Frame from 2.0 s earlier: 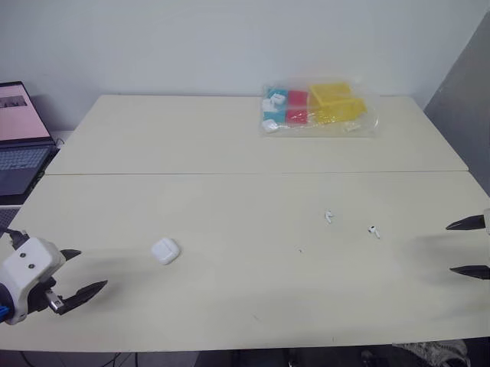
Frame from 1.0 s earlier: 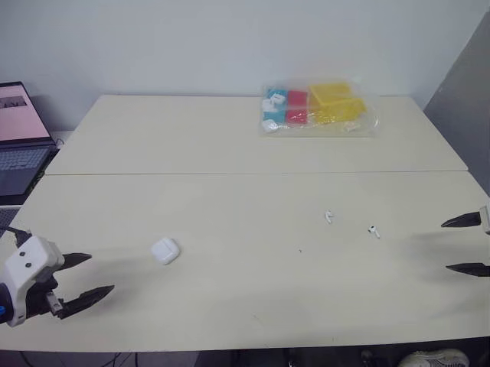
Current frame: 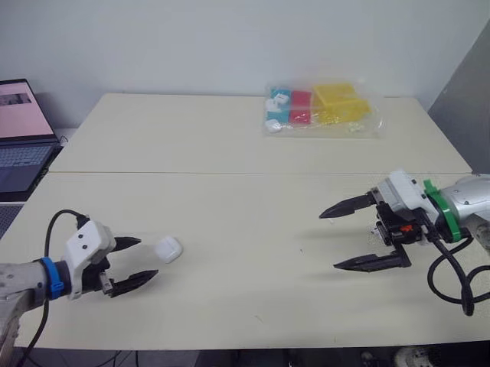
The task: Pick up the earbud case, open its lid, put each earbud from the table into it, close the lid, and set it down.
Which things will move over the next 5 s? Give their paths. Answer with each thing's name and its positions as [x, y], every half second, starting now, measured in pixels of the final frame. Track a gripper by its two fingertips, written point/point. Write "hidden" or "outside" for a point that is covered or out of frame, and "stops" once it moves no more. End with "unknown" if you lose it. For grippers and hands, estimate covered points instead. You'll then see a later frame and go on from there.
white earbud case: [166, 251] [166, 251] [166, 251] [167, 251] [168, 249] [225, 227] [271, 207] [276, 200] [277, 198] [279, 196] [290, 197]
left gripper: [142, 241]/[159, 270] [156, 239]/[172, 267] [162, 236]/[178, 263] [166, 235]/[181, 260] [166, 238]/[181, 259] [227, 213]/[235, 240] [277, 192]/[278, 223] [284, 185]/[279, 218] [285, 182]/[279, 216] [286, 180]/[283, 214] [261, 177]/[263, 215]
right gripper: [318, 217]/[333, 266] [311, 216]/[325, 264] [309, 219]/[322, 267] [306, 220]/[320, 269] [307, 222]/[321, 270] [313, 208]/[313, 244] [312, 198]/[301, 222] [282, 205]/[269, 216] [279, 202]/[266, 210] [279, 202]/[270, 207] [290, 203]/[282, 209]

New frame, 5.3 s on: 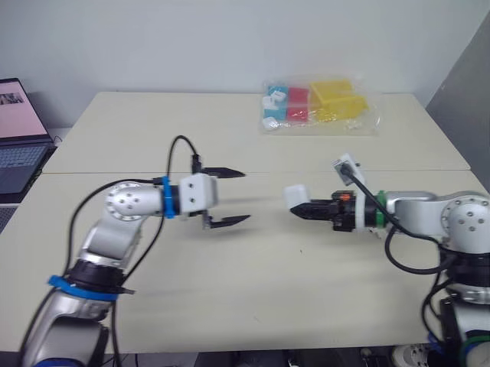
white earbud case: [296, 198] [311, 208] [302, 208] [298, 211] [294, 208] [294, 209] [295, 210] [296, 209] [295, 205] [291, 194] [287, 192]
left gripper: [247, 175]/[251, 216] [251, 189]/[260, 222] [278, 193]/[289, 226] [289, 190]/[299, 225] [290, 194]/[299, 229] [291, 197]/[298, 224] [290, 200]/[296, 219] [289, 203]/[296, 218] [288, 201]/[295, 215] [286, 192]/[293, 203] [283, 190]/[290, 201]
right gripper: [297, 203]/[289, 210] [316, 201]/[310, 219] [309, 200]/[304, 216] [303, 203]/[299, 219] [299, 200]/[296, 217] [300, 200]/[296, 218] [300, 201]/[297, 219] [301, 201]/[300, 223] [307, 193]/[308, 223] [321, 171]/[319, 206] [313, 158]/[307, 202]

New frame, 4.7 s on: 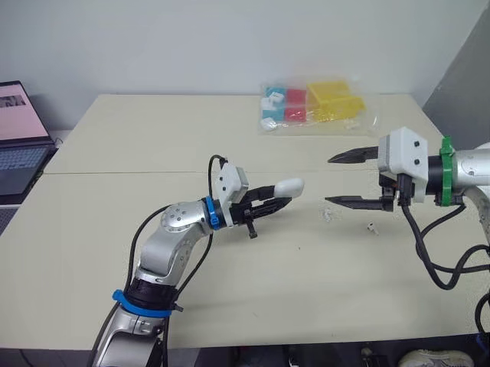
white earbud case: [289, 189] [287, 194] [287, 197] [285, 196] [286, 195] [290, 192] [290, 190] [289, 190] [293, 194] [296, 199] [295, 202]
left gripper: [285, 188]/[292, 199] [282, 192]/[289, 202] [282, 195]/[288, 205] [280, 196]/[287, 206] [280, 197]/[287, 207] [285, 195]/[292, 205] [284, 193]/[292, 204] [284, 193]/[292, 204] [287, 197]/[295, 208] [290, 201]/[297, 213] [289, 203]/[297, 215]
right gripper: [327, 161]/[324, 199] [305, 159]/[299, 204] [292, 162]/[289, 204] [293, 157]/[289, 199] [299, 150]/[294, 191] [315, 140]/[307, 182] [358, 160]/[343, 196] [386, 174]/[367, 205] [391, 197]/[371, 225] [389, 210]/[370, 233] [385, 213]/[365, 231]

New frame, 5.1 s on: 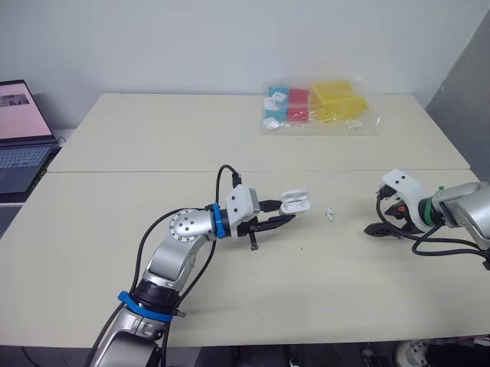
white earbud: hidden hidden [376, 239] [381, 255] [381, 256] [381, 257] [381, 257] [381, 257] [381, 257] [368, 232] [354, 207]
right gripper: [384, 213]/[364, 231] [377, 223]/[367, 232] [377, 235]/[371, 242] [380, 249]/[376, 259] [383, 244]/[377, 262] [383, 241]/[378, 264] [380, 243]/[377, 263] [379, 247]/[376, 260] [377, 251]/[375, 258] [363, 226]/[360, 234] [349, 200]/[346, 210]

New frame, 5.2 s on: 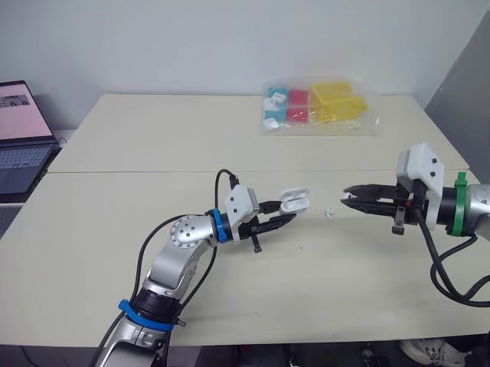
white earbud case: [295, 201] [293, 190] [297, 185] [297, 185] [296, 185] [296, 184] [296, 183] [294, 182] [289, 185] [288, 187] [287, 189]
white earbud: [349, 196] [321, 163] [305, 165] [305, 169] [304, 175] [304, 178] [303, 180] [301, 182] [296, 186] [296, 188] [295, 190]
left gripper: [289, 203]/[297, 214] [288, 194]/[297, 203] [292, 189]/[301, 198] [292, 189]/[302, 198] [291, 190]/[301, 199] [290, 188]/[300, 198] [290, 187]/[299, 197] [288, 186]/[297, 196] [284, 189]/[293, 199] [283, 191]/[292, 201] [283, 193]/[291, 203]
right gripper: [343, 190]/[340, 200] [320, 156]/[313, 166] [306, 156]/[298, 164] [307, 160]/[298, 167] [306, 167]/[297, 174] [310, 169]/[297, 183] [316, 169]/[296, 192] [333, 168]/[308, 196] [350, 180]/[325, 196] [343, 196]/[320, 206] [345, 211]/[328, 219]

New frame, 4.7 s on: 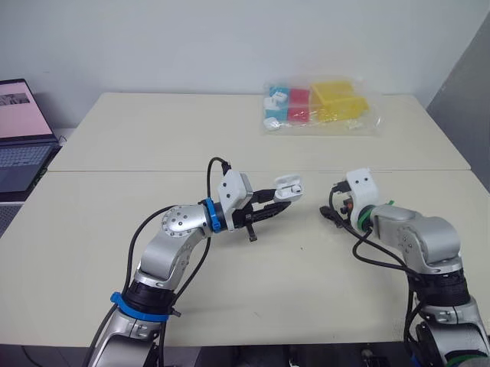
white earbud case: [288, 188] [287, 190] [286, 192] [285, 194] [284, 197] [284, 196] [291, 200] stops
white earbud: [296, 189] [295, 191] [293, 192] [292, 196] [292, 198] [292, 197] [299, 201] stops
white earbud: hidden hidden hidden [370, 253] [370, 258] [371, 261] [371, 261] [371, 261] [371, 261] [377, 255] [382, 248]
left gripper: [283, 192]/[292, 202] [282, 194]/[290, 204] [281, 195]/[289, 205] [280, 198]/[288, 208] [279, 200]/[287, 210] [279, 200]/[287, 210] [286, 203]/[294, 213] stops
right gripper: [341, 201]/[319, 209] [347, 218]/[333, 225] [353, 234]/[347, 242] [364, 249]/[364, 258] [361, 251]/[363, 266] [378, 236]/[380, 265] [374, 239]/[371, 266] [372, 242]/[367, 267] [371, 253]/[368, 264] [376, 251]/[374, 260] [381, 243]/[378, 253]

